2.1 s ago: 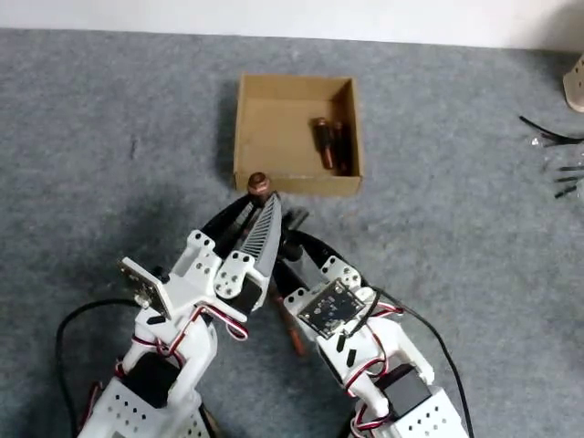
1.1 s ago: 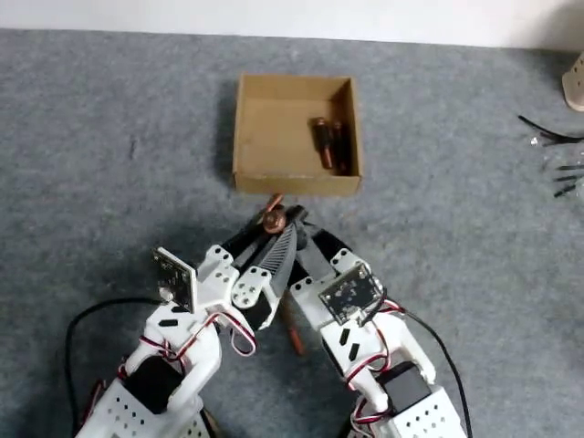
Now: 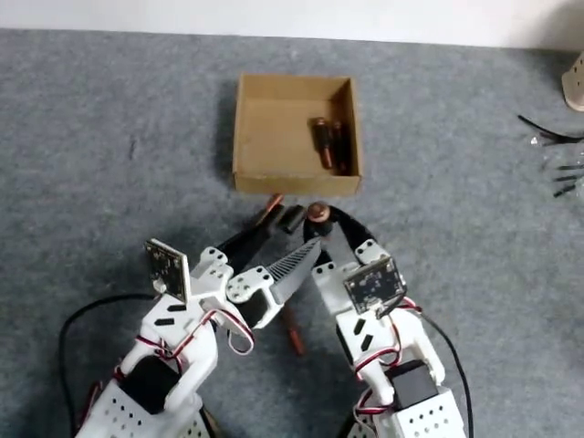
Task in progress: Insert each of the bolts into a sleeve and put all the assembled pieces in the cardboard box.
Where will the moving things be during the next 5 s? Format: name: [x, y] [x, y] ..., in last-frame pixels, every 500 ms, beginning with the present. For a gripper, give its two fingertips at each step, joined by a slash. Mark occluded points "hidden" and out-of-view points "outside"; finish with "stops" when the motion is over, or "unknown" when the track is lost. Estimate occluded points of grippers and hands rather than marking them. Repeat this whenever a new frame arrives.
copper bolt: [320, 224] [336, 217] [337, 216] [336, 204] [321, 155] [312, 133] [302, 147] [276, 169] hidden hidden hidden
black sleeve: [318, 227] [337, 220] [338, 220] [336, 208] [321, 157] [312, 130] [300, 145] [274, 170] hidden hidden hidden
left gripper: [268, 224]/[322, 237] [242, 202]/[248, 204] [213, 212]/[218, 215] [205, 219]/[209, 220] [203, 218]/[208, 220] [203, 214]/[209, 216] [203, 214]/[209, 215] [203, 214]/[209, 215] [181, 211]/[186, 213] [169, 210]/[173, 213] [169, 210]/[173, 213]
right gripper: [306, 217]/[328, 207] [322, 212]/[345, 202] [323, 210]/[346, 201] [322, 201]/[345, 192] [309, 157]/[330, 150] [302, 133]/[322, 128] [305, 139]/[330, 135] [316, 140]/[347, 134] [282, 224]/[314, 216] [277, 250]/[308, 236] [276, 232]/[311, 230]

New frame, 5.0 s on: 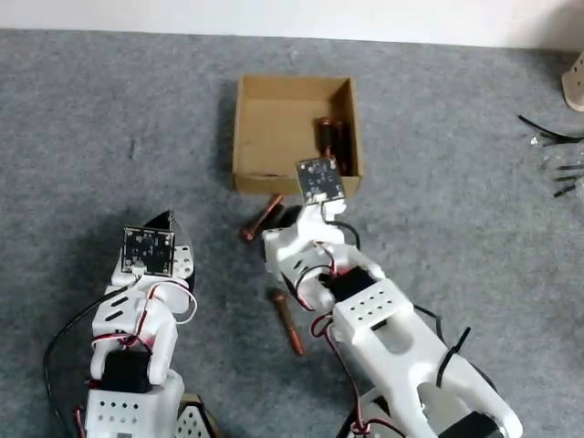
black sleeve: [293, 219] [293, 219] [293, 219] [294, 220] [297, 222] [299, 224] [307, 226] [308, 228] [308, 231] [310, 239] [295, 260]
right gripper: [276, 232]/[311, 230] [280, 222]/[310, 225] [282, 216]/[308, 224] [284, 215]/[308, 224] [286, 216]/[310, 225] [289, 217]/[312, 226] [297, 219]/[319, 229] [298, 221]/[320, 230] [299, 224]/[321, 230] [307, 228]/[328, 233] [320, 240]/[341, 241]

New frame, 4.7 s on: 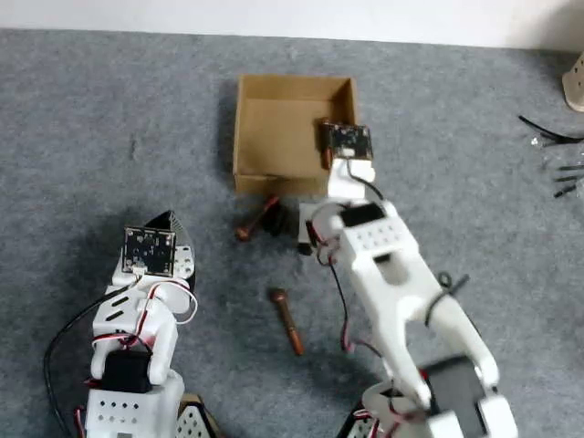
black sleeve: [310, 242] [286, 273] [286, 273] hidden hidden [291, 284] [305, 276] [321, 280] [326, 286] [326, 286] hidden
right gripper: [309, 230]/[330, 235] [327, 246]/[349, 245] [308, 258]/[333, 254] [267, 275]/[298, 269] [274, 276]/[300, 278] [280, 276]/[303, 280] [302, 265]/[320, 270] [334, 242]/[354, 245] [338, 237]/[360, 232] [330, 254]/[348, 237] [315, 286]/[331, 262]

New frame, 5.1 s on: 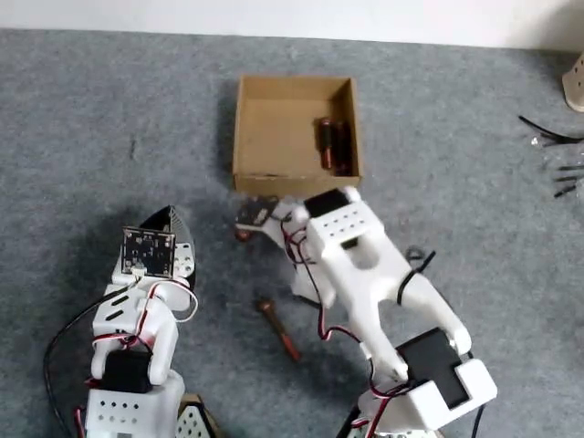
copper bolt: [279, 328] [279, 328] [279, 328] [279, 328] [279, 328] [279, 328] [279, 328] [279, 328] [274, 333] [265, 340] [262, 343]
left gripper: [169, 205]/[174, 207] [169, 205]/[174, 207] [169, 205]/[174, 207] [169, 205]/[174, 207] [169, 205]/[174, 207] [169, 205]/[174, 207] [214, 245]/[223, 250] [249, 287]/[269, 287] [255, 318]/[288, 308] [250, 328]/[280, 317] [245, 332]/[274, 322]
right gripper: [311, 294]/[327, 268] [317, 297]/[329, 275] [315, 296]/[329, 276] [311, 293]/[331, 278] [314, 287]/[337, 278] [339, 277]/[360, 271] [341, 269]/[363, 262] [344, 262]/[367, 256] [347, 257]/[370, 252] stops

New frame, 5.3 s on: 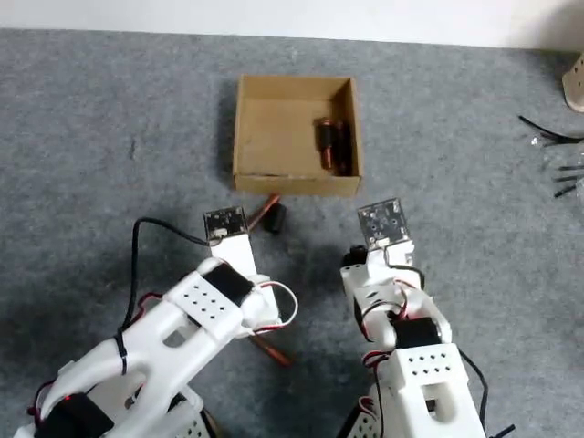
copper bolt: [261, 343] [260, 343] [260, 342] [258, 344] [253, 352] [249, 349] [244, 320] [249, 252] [243, 236] [238, 221] [238, 211]
black sleeve: [359, 255] [359, 255] [359, 255] [359, 255] [359, 255] [359, 255] [359, 256] [357, 257] [344, 247] [332, 238] [317, 234]
left gripper: [240, 332]/[266, 318] [239, 335]/[263, 321] [238, 339]/[260, 324] [237, 342]/[256, 328] [234, 345]/[248, 335] [234, 341]/[246, 333] [234, 304]/[248, 301] [239, 231]/[255, 230] [233, 220]/[251, 218] [228, 208]/[248, 207] [228, 201]/[250, 199]
right gripper: [345, 257]/[369, 251] [345, 257]/[369, 251] [345, 257]/[369, 251] [345, 257]/[369, 251] [345, 257]/[369, 251] [345, 257]/[369, 251] [345, 258]/[369, 252] [343, 259]/[367, 252] [331, 247]/[354, 240] [319, 236]/[340, 227] [304, 231]/[323, 221]

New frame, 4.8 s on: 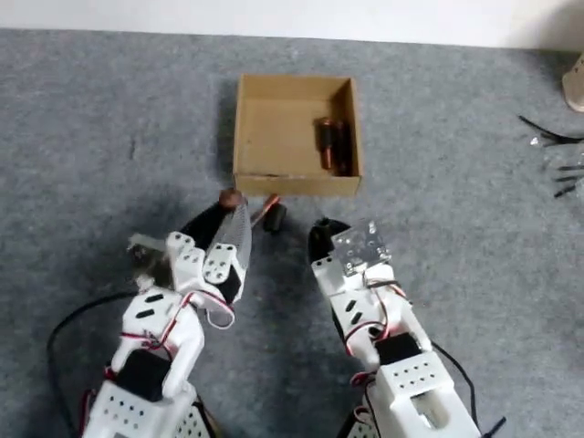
copper bolt: [235, 212] [244, 211] [254, 211] [262, 219] [271, 227] [282, 233] [308, 229] [333, 224] [334, 207] [316, 151] [318, 139]
black sleeve: [324, 232] [306, 238] [291, 244] [293, 245] [295, 247] [300, 246] [318, 237] [336, 228] [335, 209] [316, 150] [318, 135]
left gripper: [224, 201]/[245, 200] [234, 202]/[257, 199] [244, 204]/[267, 200] [252, 212]/[276, 208] [261, 219]/[284, 217] [262, 222]/[284, 221] [234, 207]/[248, 207] [205, 191]/[212, 193] [200, 195]/[206, 197] stops
right gripper: [312, 229]/[332, 220] [291, 234]/[310, 222] [274, 238]/[293, 225] [278, 240]/[297, 228] [281, 243]/[301, 230] [287, 242]/[307, 230] [303, 230]/[325, 219] [320, 219]/[342, 208] [319, 203]/[342, 193] [305, 152]/[326, 145] [308, 138]/[328, 133]

